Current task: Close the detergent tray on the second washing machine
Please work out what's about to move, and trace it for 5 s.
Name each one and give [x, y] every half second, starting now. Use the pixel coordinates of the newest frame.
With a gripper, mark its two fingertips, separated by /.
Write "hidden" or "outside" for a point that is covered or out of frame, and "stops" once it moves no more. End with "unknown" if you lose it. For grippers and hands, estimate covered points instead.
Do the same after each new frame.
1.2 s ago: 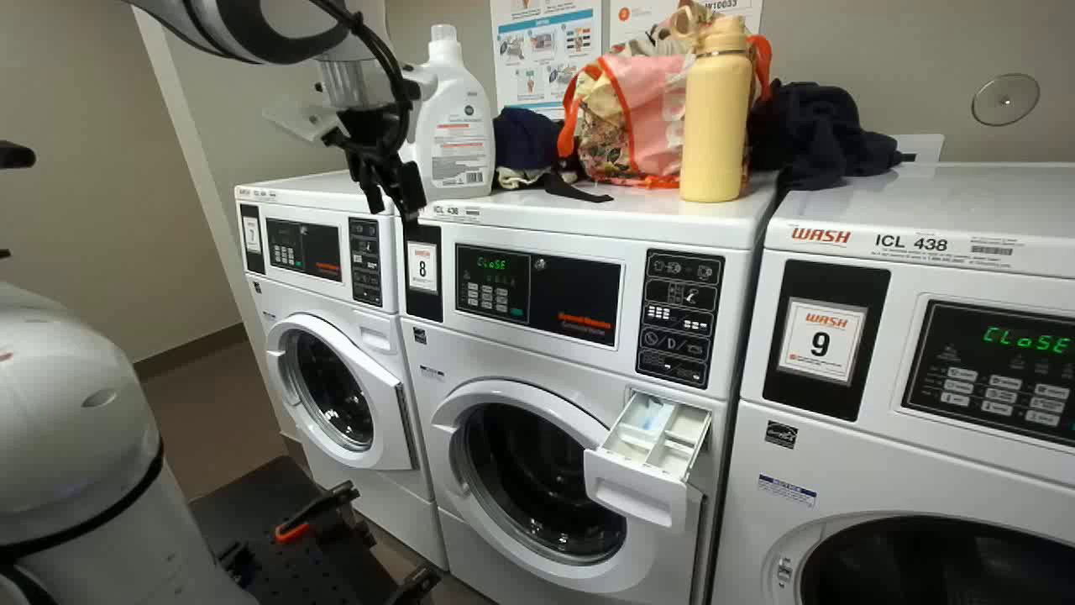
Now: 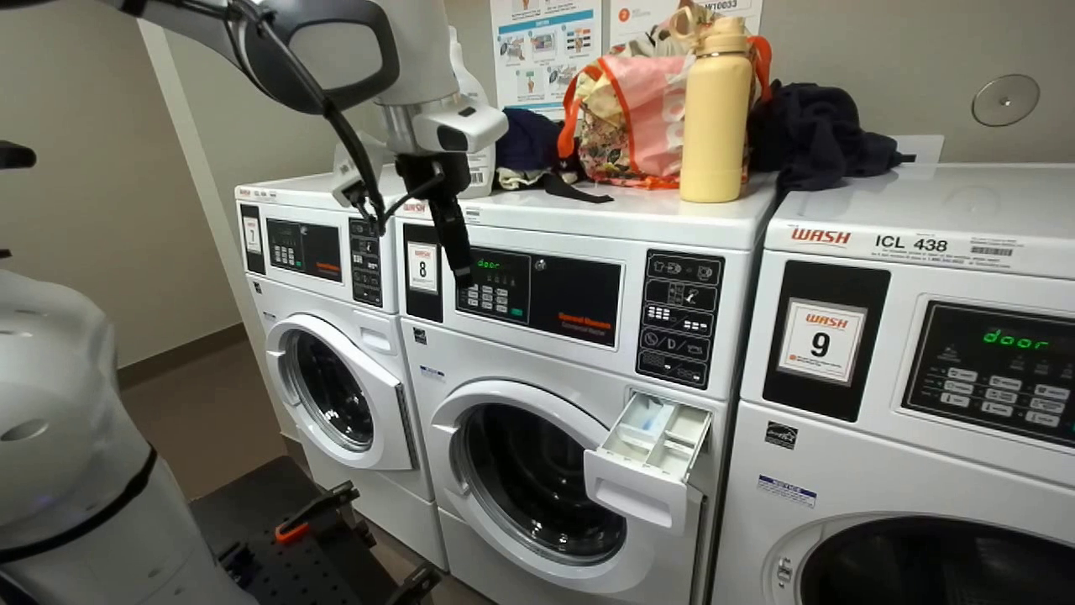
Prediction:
gripper: [468, 284]/[455, 251] [486, 321]/[489, 280] [513, 352]/[527, 306] [533, 394]/[553, 344] [551, 437]/[574, 383] [557, 473]/[586, 418] [554, 477]/[588, 425] [554, 461]/[587, 411] [552, 466]/[589, 418] [554, 499]/[598, 452] [576, 530]/[622, 486]

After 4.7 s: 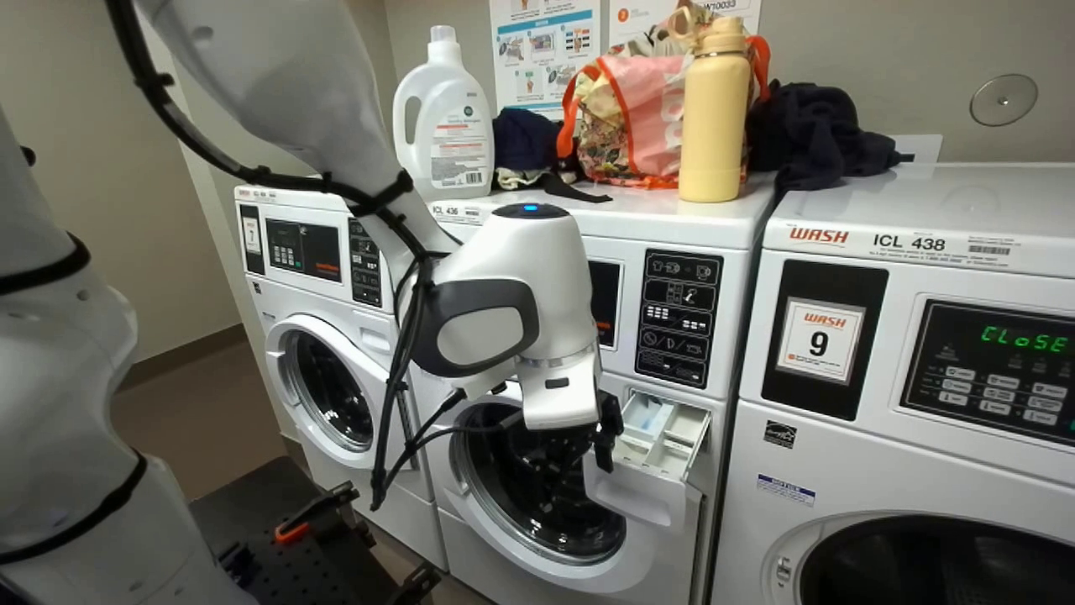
white detergent tray: [647, 459] [647, 459] [647, 459] [648, 458] [654, 448] [662, 432] [667, 423] stops
gripper: [559, 516]/[605, 468] [581, 533]/[628, 490] [585, 537]/[632, 495] [584, 535]/[631, 492] [587, 533]/[632, 487] [623, 480]/[660, 436] [638, 472]/[670, 428] [641, 475]/[673, 431] [641, 498]/[675, 452] [621, 480]/[651, 430] [606, 455]/[626, 402]

